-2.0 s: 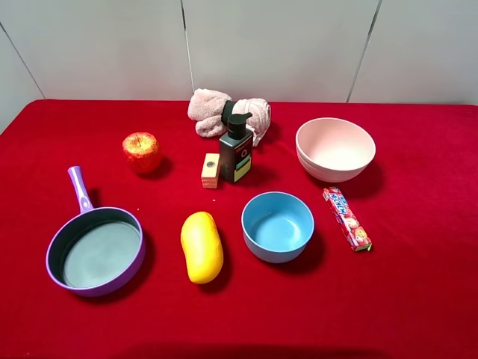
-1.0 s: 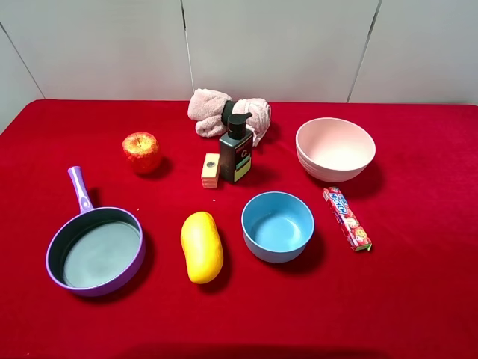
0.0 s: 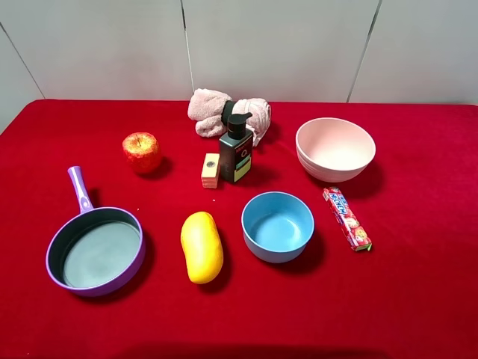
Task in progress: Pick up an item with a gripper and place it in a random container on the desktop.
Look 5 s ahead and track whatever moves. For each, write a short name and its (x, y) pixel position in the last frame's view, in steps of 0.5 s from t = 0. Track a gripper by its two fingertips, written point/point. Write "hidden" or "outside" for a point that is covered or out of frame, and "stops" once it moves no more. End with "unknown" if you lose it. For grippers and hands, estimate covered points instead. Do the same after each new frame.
black robot gripper: outside (0, 183)/(13, 200) (0, 191)/(44, 207) (28, 206)/(100, 221) (87, 225)/(156, 242) (133, 232)/(198, 250) (151, 237)/(212, 251) (164, 243)/(223, 254) (173, 249)/(230, 259) (181, 254)/(228, 260) (185, 256)/(230, 260)

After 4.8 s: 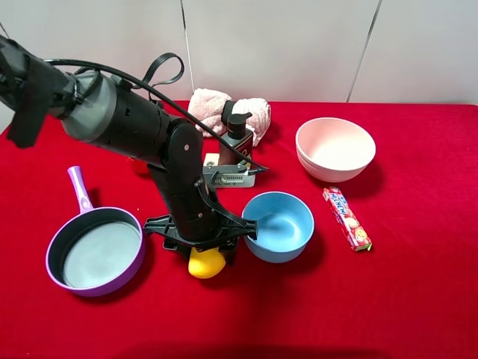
yellow mango: (208, 242) (207, 242) (207, 241) (197, 226) (193, 203) (200, 168) (193, 154) (138, 155) (104, 171) (94, 195) (84, 218)
black robot gripper: (185, 256)/(230, 260) (185, 256)/(230, 260) (184, 256)/(229, 260) (172, 242)/(219, 247) (167, 220)/(216, 226) (174, 188)/(227, 195) (163, 175)/(218, 185) (105, 173)/(165, 186) (72, 186)/(132, 199) (64, 209)/(121, 219) (57, 231)/(109, 239)

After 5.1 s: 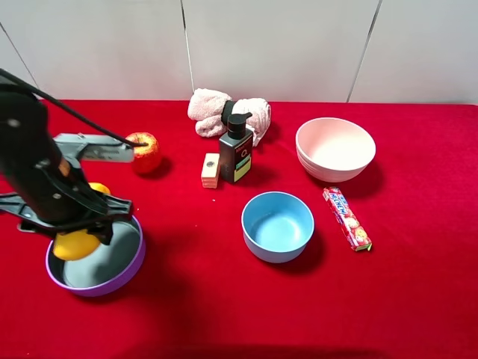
yellow mango: (83, 222) (95, 234) (103, 246) stops
black robot gripper: (56, 235)/(108, 242) (70, 248)/(118, 254) (70, 252)/(123, 254) (62, 252)/(132, 255) (31, 237)/(111, 235) (1, 225)/(66, 227) outside outside outside outside outside

